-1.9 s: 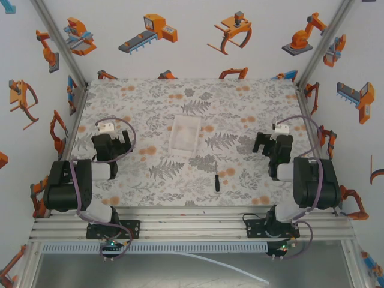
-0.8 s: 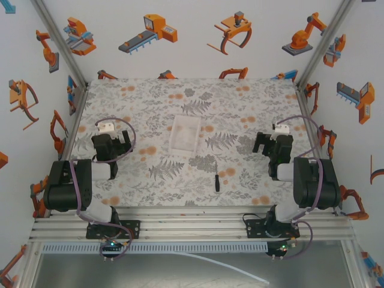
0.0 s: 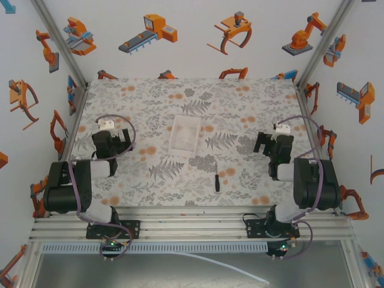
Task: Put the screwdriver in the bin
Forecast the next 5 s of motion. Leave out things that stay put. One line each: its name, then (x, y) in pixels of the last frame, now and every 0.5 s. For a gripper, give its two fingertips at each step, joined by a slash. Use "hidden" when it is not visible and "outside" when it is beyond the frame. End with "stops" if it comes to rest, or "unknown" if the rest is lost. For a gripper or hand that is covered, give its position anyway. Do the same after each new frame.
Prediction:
black-handled screwdriver: (217, 178) (217, 178) (217, 178) (217, 178) (217, 178) (217, 178) (217, 178) hidden hidden hidden (185, 133)
left gripper: (125, 129)/(100, 133) (122, 111)/(94, 112) (127, 122)/(95, 121) (127, 125)/(95, 124) (127, 129)/(95, 128) (128, 130)/(95, 128) (128, 130)/(95, 128) (128, 130)/(95, 129) (127, 132)/(94, 131) stops
right gripper: (256, 152)/(282, 158) (263, 130)/(286, 144) (235, 154)/(262, 164) (224, 168)/(248, 173) (213, 183)/(234, 182) (212, 185)/(226, 184) (214, 185)/(222, 185) (218, 182)/(225, 181) (208, 163)/(215, 163) (193, 148)/(200, 147) (182, 141)/(190, 140)

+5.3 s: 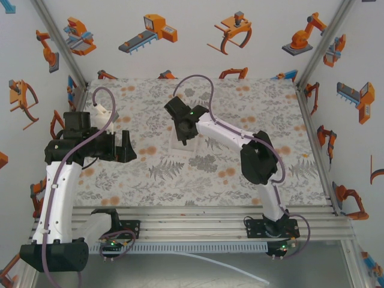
left gripper: (125, 131)/(92, 131) (125, 130)/(91, 130) (124, 130)/(91, 130) (124, 129)/(90, 130) (124, 129)/(90, 130) (124, 127)/(92, 128) (125, 121)/(95, 122) (122, 121)/(96, 125) (120, 128)/(96, 134) (120, 128)/(96, 135) (125, 130)/(100, 134)
right gripper: (180, 140)/(187, 139) (181, 142)/(188, 141) (181, 144)/(188, 143) (181, 145)/(189, 143) (178, 139)/(193, 137) (190, 138)/(214, 134) (220, 155)/(251, 152) (246, 162)/(278, 165) (259, 161)/(289, 168) (255, 154)/(282, 159) (254, 150)/(281, 156)

